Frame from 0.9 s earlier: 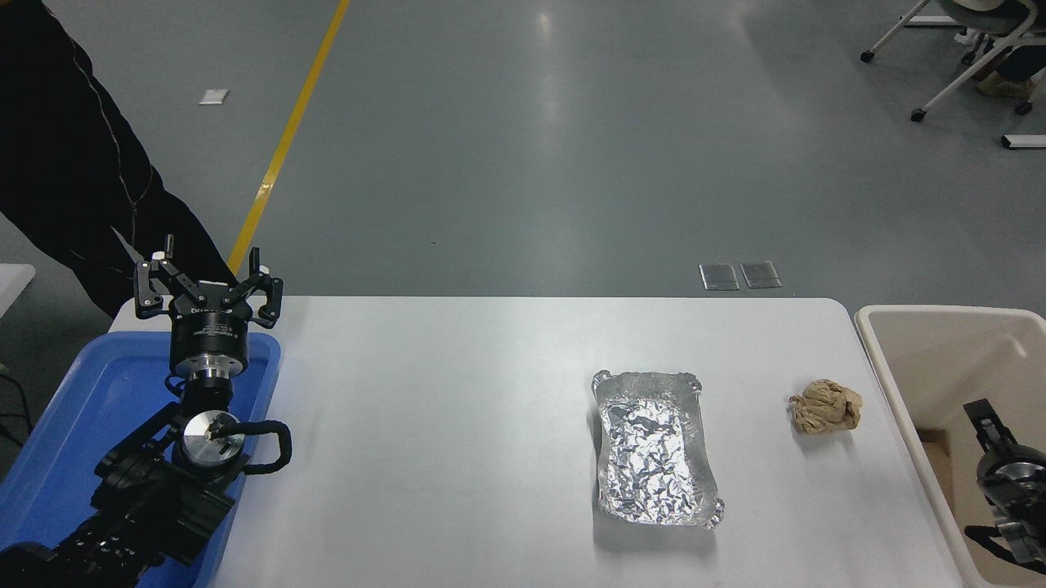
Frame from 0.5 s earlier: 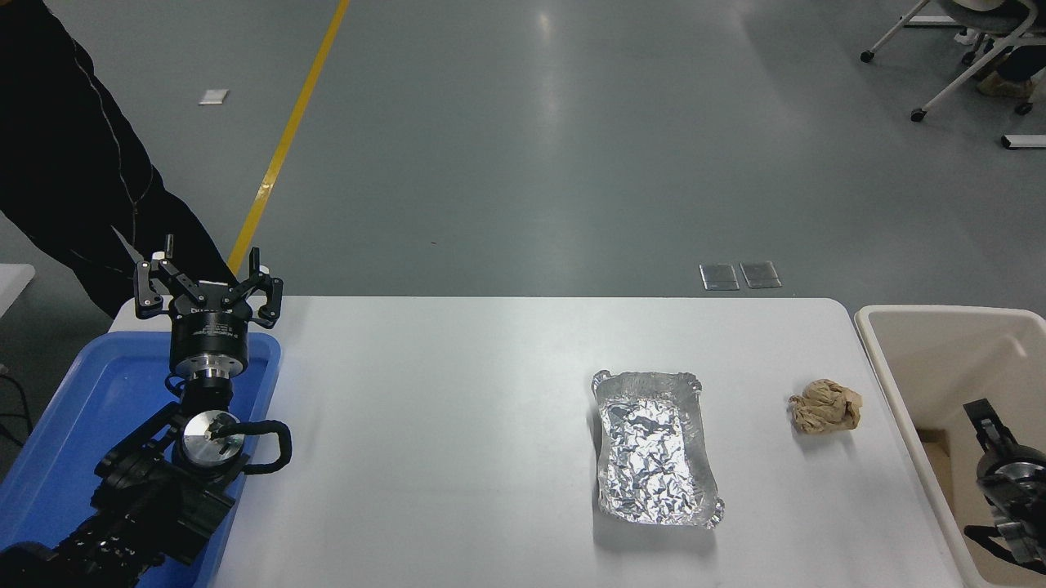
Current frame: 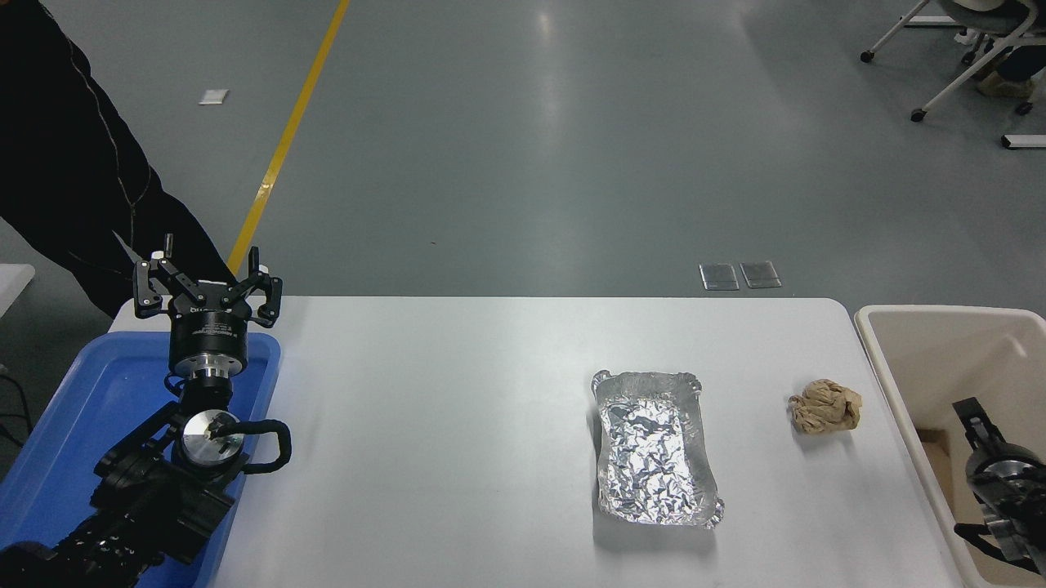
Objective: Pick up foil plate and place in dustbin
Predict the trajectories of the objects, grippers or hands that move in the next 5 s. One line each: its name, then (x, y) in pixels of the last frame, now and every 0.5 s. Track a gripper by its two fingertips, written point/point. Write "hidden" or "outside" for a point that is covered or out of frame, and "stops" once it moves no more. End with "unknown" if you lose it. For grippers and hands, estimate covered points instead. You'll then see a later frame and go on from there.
silver foil plate: (654, 449) (654, 449) (654, 449) (654, 449) (654, 449) (654, 449) (654, 449) (654, 449) (654, 449) (655, 446) (663, 420)
robot's right gripper: (973, 417)/(1009, 479) (966, 368)/(1004, 425) (841, 260)/(896, 302) (777, 305)/(853, 332) (778, 301)/(867, 320) (779, 340)/(864, 357) (711, 402)/(779, 424) (657, 436)/(717, 458) (662, 443)/(703, 457) (687, 450)/(687, 450) (702, 427)/(702, 427)

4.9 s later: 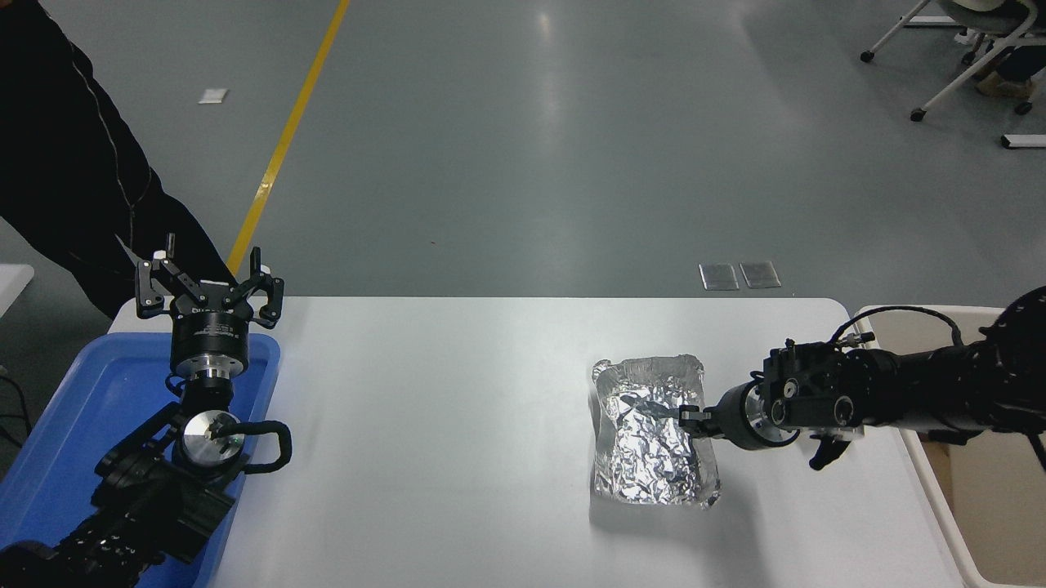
silver foil plate: (652, 431) (724, 361) (787, 302) (818, 294) (881, 312) (961, 367) (1000, 438) (972, 502) hidden hidden hidden
robot's right gripper: (699, 434)/(699, 434) (759, 372)/(759, 372) (843, 300)/(843, 300) (869, 289)/(869, 289) (925, 323)/(925, 323) (1012, 386)/(1012, 386) outside outside (1016, 387)/outside (849, 295)/(914, 330) (761, 324)/(842, 347)

